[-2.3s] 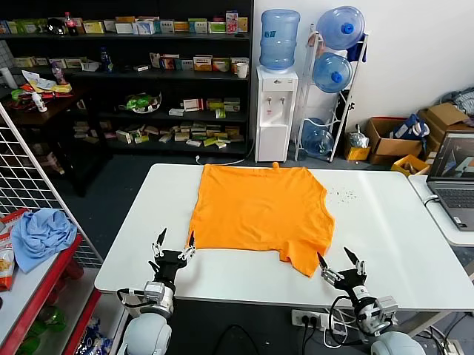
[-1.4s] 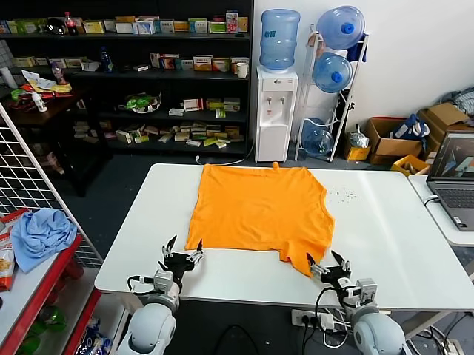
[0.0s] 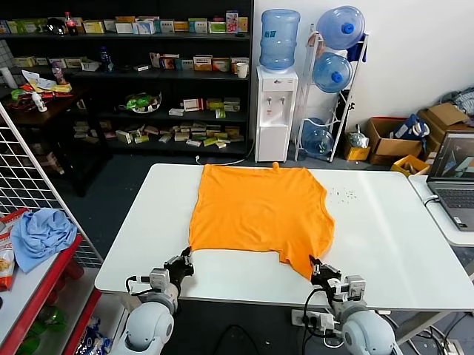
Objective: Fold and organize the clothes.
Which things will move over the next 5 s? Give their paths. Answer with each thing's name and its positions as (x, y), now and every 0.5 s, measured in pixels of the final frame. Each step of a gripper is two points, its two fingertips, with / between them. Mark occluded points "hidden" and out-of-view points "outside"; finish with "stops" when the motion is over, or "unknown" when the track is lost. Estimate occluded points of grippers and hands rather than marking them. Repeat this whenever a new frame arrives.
orange T-shirt: (262, 212) (264, 220) (267, 229) (267, 220) (267, 215) (267, 215) (268, 215) (269, 216) (272, 220) (274, 228) (272, 242)
robot's left gripper: (188, 247)/(189, 247) (180, 248)/(182, 248) (180, 250)/(182, 251) (186, 236)/(187, 236) (193, 224)/(195, 224) (186, 227)/(199, 229) (180, 236)/(206, 238) (184, 240)/(206, 241) (195, 245)/(202, 245) (194, 249)/(195, 249) (189, 265)/(190, 265)
robot's right gripper: (314, 258)/(312, 258) (326, 267)/(323, 267) (334, 265)/(331, 265) (334, 240)/(332, 240) (328, 229)/(324, 230) (339, 235)/(320, 238) (353, 246)/(327, 249) (349, 255)/(333, 256) (344, 261)/(341, 261) (347, 267)/(344, 268) (346, 289)/(344, 289)

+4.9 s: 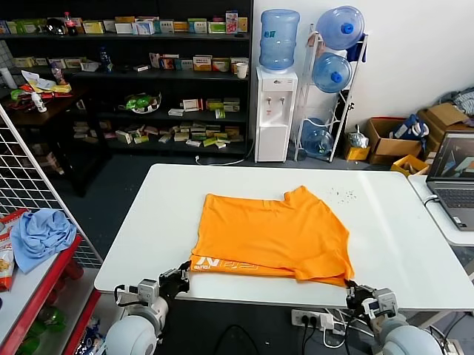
orange T-shirt: (273, 238) (272, 246) (272, 247) (272, 248) (272, 248) (272, 248) (272, 248) (270, 247) (270, 251) (270, 256) (270, 262)
robot's left gripper: (189, 260)/(191, 260) (185, 270)/(192, 271) (178, 245)/(201, 250) (187, 211)/(211, 215) (197, 198)/(219, 200) (193, 203)/(214, 204) (199, 204)/(209, 205) (199, 203)/(200, 203) (193, 210)/(194, 210) (195, 236)/(197, 236) (196, 250)/(203, 251)
robot's right gripper: (347, 284)/(345, 285) (353, 289)/(339, 293) (361, 261)/(333, 268) (360, 217)/(334, 219) (348, 205)/(325, 205) (329, 208)/(310, 208) (319, 209)/(312, 209) (319, 205)/(318, 205) (334, 217)/(332, 217) (340, 249)/(338, 249) (342, 270)/(333, 273)

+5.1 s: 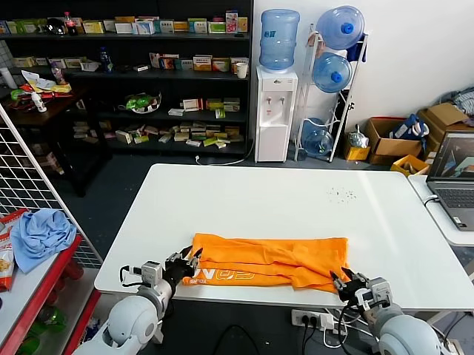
orange T-shirt: (270, 263) (270, 263) (270, 263) (264, 262) (228, 255) (205, 251) (206, 252) (218, 254) (230, 256) stops
robot's left gripper: (193, 248)/(203, 250) (184, 252)/(208, 254) (192, 258)/(209, 258) (198, 255)/(200, 255) (165, 245)/(167, 245) (123, 232)/(125, 232) (161, 226)/(163, 226) (211, 237)/(213, 237) (251, 243)/(254, 243) (247, 232)/(265, 232) (204, 243)/(228, 244)
robot's right gripper: (344, 271)/(331, 274) (351, 270)/(323, 278) (350, 272)/(321, 280) (348, 272)/(319, 279) (345, 268)/(316, 275) (342, 262)/(314, 269) (348, 263)/(319, 269) (352, 265)/(323, 270) (351, 265)/(322, 270) (347, 263)/(318, 268) (347, 260)/(318, 266)

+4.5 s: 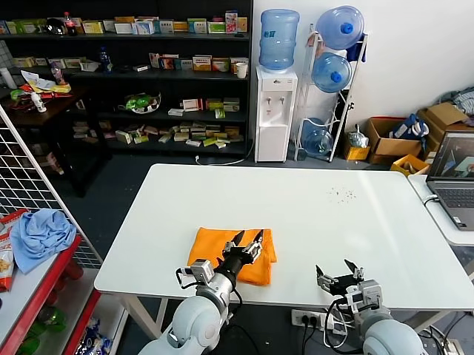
orange T-shirt: (231, 256) (231, 256) (231, 256) (231, 256) (227, 256) (217, 255) (174, 246) (122, 235) (70, 226) (86, 231) (117, 230)
robot's left gripper: (247, 232)/(265, 232) (204, 243)/(228, 244) (184, 248)/(207, 249) (190, 244)/(208, 245) (200, 248)/(205, 248) (196, 246)/(198, 246) (144, 238)/(146, 238) (82, 220)/(84, 221) (51, 206)/(53, 207) (68, 208)/(70, 209) (114, 217)/(116, 217)
robot's right gripper: (347, 263)/(318, 268) (347, 260)/(318, 266) (345, 260)/(317, 266) (347, 258)/(318, 264) (346, 256)/(318, 262) (345, 253)/(316, 260) (338, 247)/(311, 254) (333, 241)/(306, 248) (330, 244)/(303, 250) (331, 246)/(303, 253) (335, 250)/(308, 257)

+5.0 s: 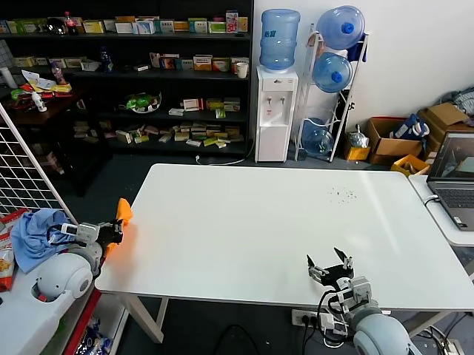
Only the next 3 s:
orange T-shirt: (117, 230) (139, 234) (193, 233) (213, 234) (228, 235) stops
robot's left gripper: (114, 217)/(116, 217) (163, 227)/(165, 227) (219, 230)/(221, 230) (257, 232)/(263, 231) (250, 223)/(271, 223) (181, 229)/(208, 232) (161, 232)/(189, 239)
robot's right gripper: (335, 250)/(308, 257) (342, 252)/(314, 259) (352, 250)/(324, 257) (364, 248)/(335, 254) (363, 240)/(335, 244) (356, 234)/(328, 237) (352, 233)/(324, 237)

